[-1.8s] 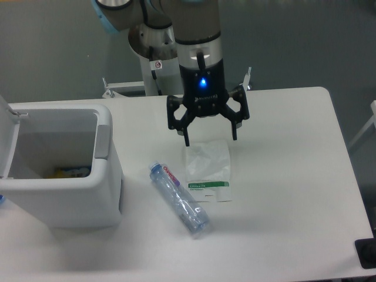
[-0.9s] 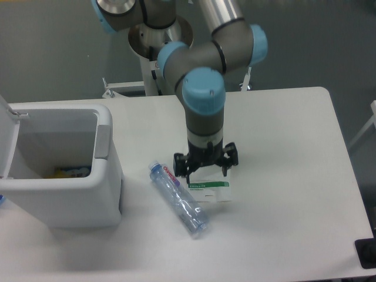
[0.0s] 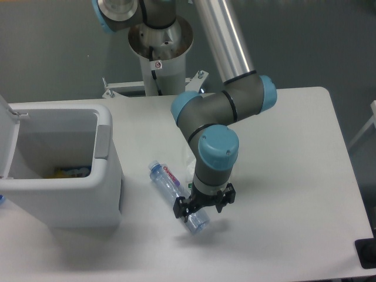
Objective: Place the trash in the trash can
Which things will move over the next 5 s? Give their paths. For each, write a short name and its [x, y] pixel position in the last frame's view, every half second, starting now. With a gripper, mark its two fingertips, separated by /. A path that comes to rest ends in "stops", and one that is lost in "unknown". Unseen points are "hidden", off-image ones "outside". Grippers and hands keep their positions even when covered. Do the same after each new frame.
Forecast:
clear plastic water bottle: [180, 199] [180, 199] [180, 199] [180, 197] [183, 195] [183, 194] [140, 177] [97, 159] [60, 148] [42, 160] [51, 169]
gripper: [218, 211]/[187, 220] [217, 217]/[187, 226] [212, 219]/[184, 228] [210, 221]/[189, 228] [207, 222]/[187, 228] [236, 225]/[211, 233] [238, 188]/[202, 192] [159, 151]/[116, 149] [60, 175]/[20, 167] [56, 191]/[11, 180] [76, 180]/[21, 167]

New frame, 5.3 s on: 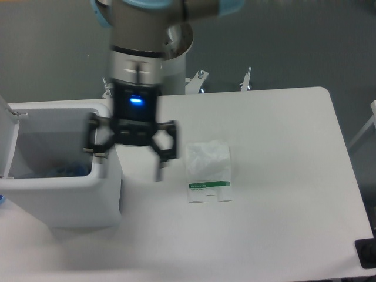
white plastic wrapper with green stripe: [209, 172] [209, 172] [209, 172] [209, 172] [209, 172] [209, 172] [209, 172] [209, 172] [205, 172] [200, 173] [221, 184]
gripper: [153, 181]/[101, 177] [226, 159]/[190, 165] [231, 158]/[200, 163] [239, 167]/[209, 174] [241, 167]/[213, 175] [235, 151]/[207, 158] [236, 145]/[211, 156] [230, 142]/[205, 154] [225, 146]/[210, 154] [218, 149]/[218, 149] [232, 154]/[232, 154]

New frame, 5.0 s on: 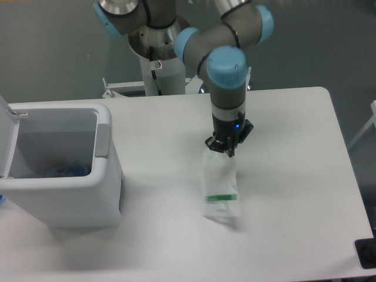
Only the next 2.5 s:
white plastic wrapper with green stripe: [221, 184] [205, 184] [137, 167] [45, 144] [35, 140] [36, 144]
gripper: [232, 154]/[232, 154] [217, 142]/[217, 142] [165, 117]/[165, 117] [81, 105]/[81, 105] [78, 111]/[78, 111] [96, 127]/[76, 116]

